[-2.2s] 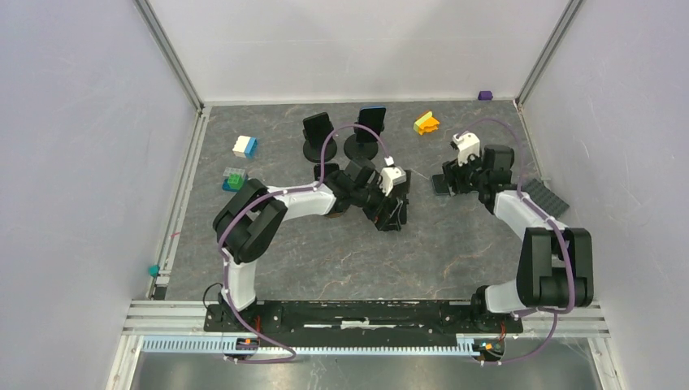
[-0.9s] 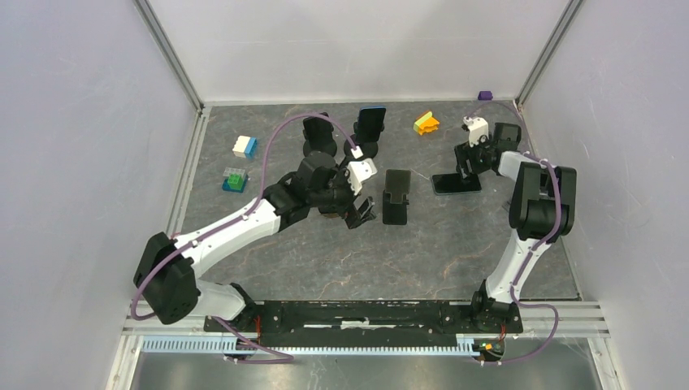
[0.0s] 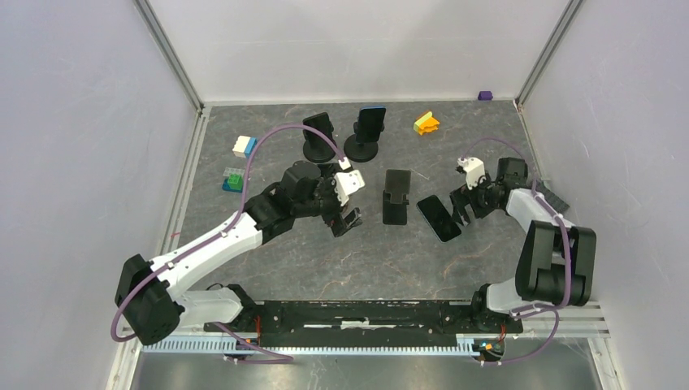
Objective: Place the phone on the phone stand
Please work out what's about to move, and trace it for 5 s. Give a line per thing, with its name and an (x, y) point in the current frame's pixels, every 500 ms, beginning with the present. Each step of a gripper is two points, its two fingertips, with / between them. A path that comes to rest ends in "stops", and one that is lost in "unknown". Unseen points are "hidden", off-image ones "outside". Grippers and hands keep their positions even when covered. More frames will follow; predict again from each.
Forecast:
black smartphone: (438, 218) (438, 218) (438, 218) (439, 219) (443, 220) (448, 224) (445, 229) (438, 234) (426, 240) (416, 244) (414, 244)
left gripper: (343, 233)/(362, 222) (341, 231)/(359, 220) (340, 232)/(358, 220) (340, 232)/(358, 220) (342, 232)/(360, 220) (347, 232)/(366, 221) (354, 234)/(372, 226) (370, 241)/(388, 237) (385, 245)/(400, 243) (394, 249)/(402, 244) (398, 248)/(404, 244)
right gripper: (453, 213)/(463, 225) (436, 219)/(449, 237) (426, 219)/(440, 236) (427, 219)/(441, 235) (432, 219)/(446, 235) (439, 223)/(452, 238) (440, 230)/(452, 245) (437, 237)/(446, 252) (430, 243)/(434, 258) (423, 243)/(419, 260) (421, 241)/(417, 257)

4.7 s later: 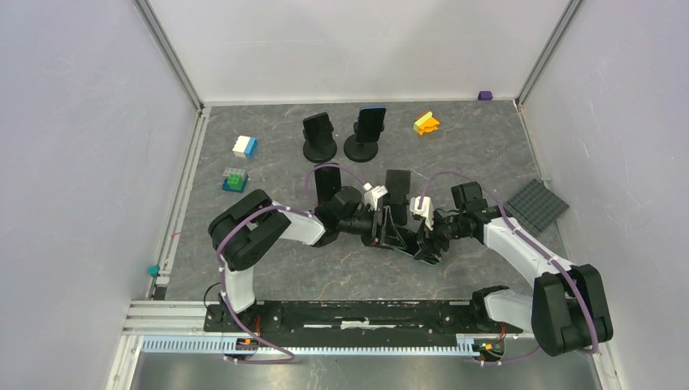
black smartphone: (415, 243) (413, 244) (410, 243) (407, 229) (399, 215) (391, 213) (393, 213) (395, 214) (396, 191) (396, 171) (397, 169)
left gripper: (397, 249)/(405, 245) (399, 248)/(404, 244) (398, 246)/(401, 242) (395, 233)/(399, 228) (386, 220)/(393, 214) (380, 216)/(387, 210) (380, 216)/(389, 210) (369, 219)/(387, 213) (354, 208)/(376, 200) (347, 199)/(369, 190) (347, 201)/(369, 192)
right gripper: (421, 242)/(417, 259) (421, 240)/(417, 256) (423, 239)/(422, 255) (421, 230)/(425, 244) (413, 213)/(414, 228) (404, 205)/(400, 222) (400, 205)/(394, 219) (399, 208)/(394, 216) (400, 187)/(398, 192) (401, 168)/(401, 172) (401, 166)/(401, 170)

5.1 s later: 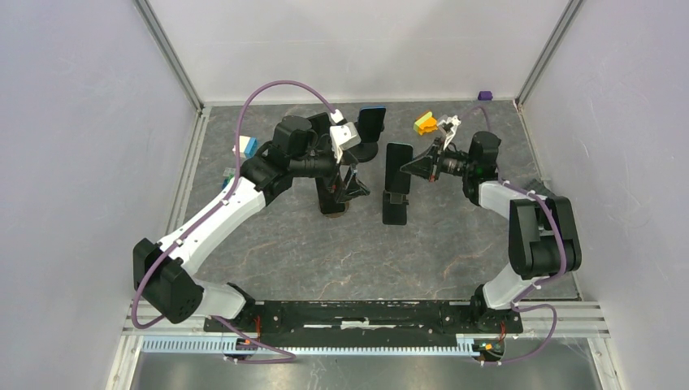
right gripper: (402, 166)/(402, 170) (401, 173)/(401, 177) (401, 175)/(401, 179) (402, 174)/(402, 178) (402, 174)/(402, 178) (401, 177)/(401, 182) (401, 180)/(401, 184) stops

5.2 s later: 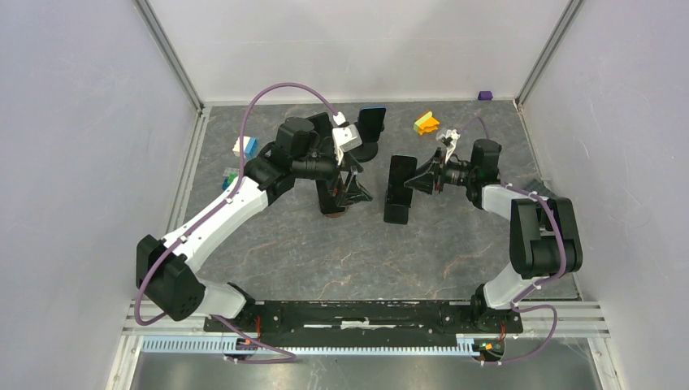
left gripper: (348, 205)/(372, 198) (348, 205)/(372, 199) (348, 205)/(373, 199) (353, 205)/(377, 198) (373, 206)/(391, 198) (371, 210)/(388, 199) (327, 205)/(345, 186) (287, 205)/(298, 177) (268, 214)/(273, 184) (260, 217)/(260, 189) (261, 218)/(262, 190)
right gripper: (404, 182)/(406, 186) (409, 178)/(410, 183) (412, 172)/(413, 179) (417, 169)/(415, 178) (421, 167)/(416, 176) (427, 174)/(425, 185) (429, 192)/(446, 210) (442, 182)/(454, 202) (457, 184)/(463, 209) stops

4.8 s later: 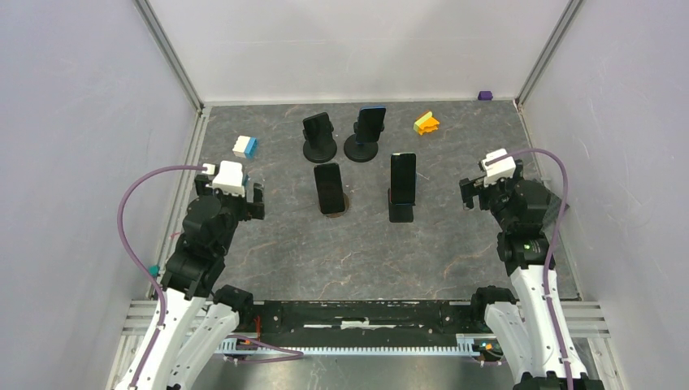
black smartphone: (403, 178) (403, 178) (403, 178) (403, 178) (403, 178) (402, 178) (397, 174) (394, 168) stops
black folding phone stand: (402, 195) (402, 195) (402, 195) (402, 195) (402, 195) (400, 195) (394, 193) (390, 188) stops
left gripper: (261, 218)/(262, 190) (261, 218)/(262, 190) (263, 219)/(265, 191) (265, 219)/(267, 190) (266, 218)/(267, 188) (264, 217)/(266, 187) (263, 217)/(264, 186) (263, 217)/(264, 187) (268, 219)/(273, 191) (275, 221)/(283, 194) (276, 221)/(285, 195)
right gripper: (460, 183)/(466, 209) (459, 185)/(466, 210) (447, 200)/(458, 221) (432, 212)/(446, 228) (421, 205)/(437, 218) (415, 199)/(429, 210) (408, 195)/(421, 205) (404, 192)/(416, 201) (407, 195)/(420, 204) (412, 197)/(423, 206) (410, 188)/(416, 193)

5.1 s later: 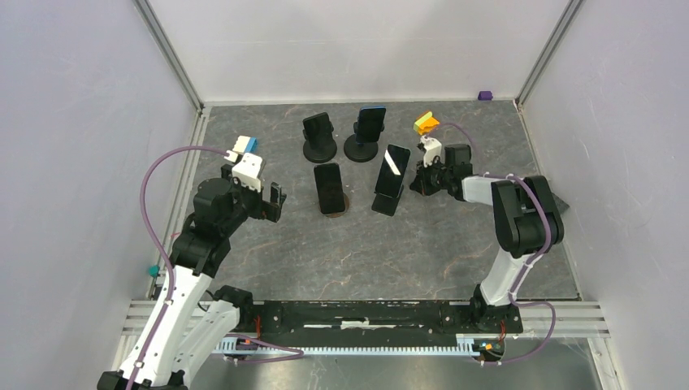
black smartphone: (392, 171) (391, 171) (388, 172) (388, 172) (387, 172) (384, 172) (382, 171) (382, 172) (381, 172) (378, 172) (374, 171)
black folding phone stand: (389, 189) (388, 189) (383, 191) (383, 191) (383, 191) (380, 190) (379, 190) (378, 190) (378, 191) stops
right gripper: (410, 186)/(415, 191) (404, 183)/(408, 187) (399, 182)/(403, 186) (407, 184)/(410, 188) (402, 193)/(406, 196) (397, 184)/(401, 187) (395, 181)/(398, 185) (396, 186)/(399, 189) (397, 191)/(399, 194) (390, 189)/(393, 192) (385, 186)/(389, 190)

